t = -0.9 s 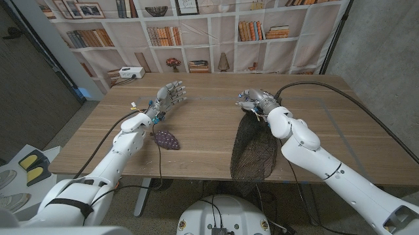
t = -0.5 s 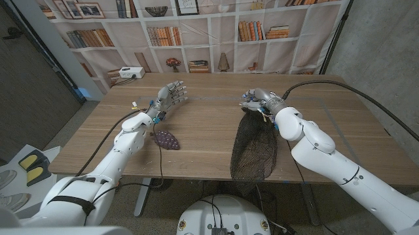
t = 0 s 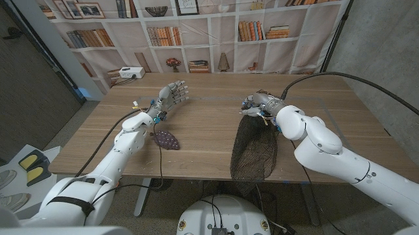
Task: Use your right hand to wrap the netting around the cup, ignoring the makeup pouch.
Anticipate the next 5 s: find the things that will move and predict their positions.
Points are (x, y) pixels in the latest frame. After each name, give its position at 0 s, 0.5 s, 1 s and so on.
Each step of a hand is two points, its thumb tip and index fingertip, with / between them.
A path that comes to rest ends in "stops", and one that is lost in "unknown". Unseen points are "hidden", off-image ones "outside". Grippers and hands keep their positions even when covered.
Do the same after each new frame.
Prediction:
black mesh netting: (255, 142) (255, 142) (255, 142) (255, 142) (255, 142) (256, 141) (257, 139) (258, 136) (260, 133) (261, 125) (263, 118)
right hand: (240, 113)/(242, 107) (241, 125)/(245, 116) (239, 138)/(245, 125) (246, 142)/(249, 129) (250, 148)/(252, 135) (253, 150)/(254, 137) (253, 145)/(254, 135) (253, 139)/(254, 131) (252, 134)/(255, 126) (257, 115)/(260, 108) (260, 104)/(263, 98)

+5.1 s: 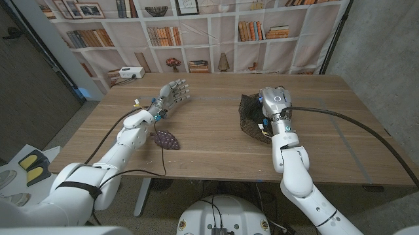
black mesh netting: (263, 117) (265, 109) (269, 103) (269, 101) stops
left hand: (179, 80)/(185, 80) (177, 81)/(183, 81) (175, 83)/(181, 83) (173, 84)/(179, 84) (171, 85)/(178, 85) (171, 85)/(177, 85) (172, 85)/(178, 85) (173, 85)/(179, 85) (174, 84)/(179, 84) (170, 84)/(176, 82) (166, 84)/(172, 80)
right hand: (260, 102)/(263, 96) (259, 93)/(262, 87) (258, 87)/(262, 82) (256, 83)/(260, 79) (256, 82)/(260, 78) (259, 84)/(262, 80) (262, 84)/(265, 79) (262, 81)/(265, 74) (261, 76)/(261, 65) (256, 69)/(259, 61) (258, 70)/(260, 63)

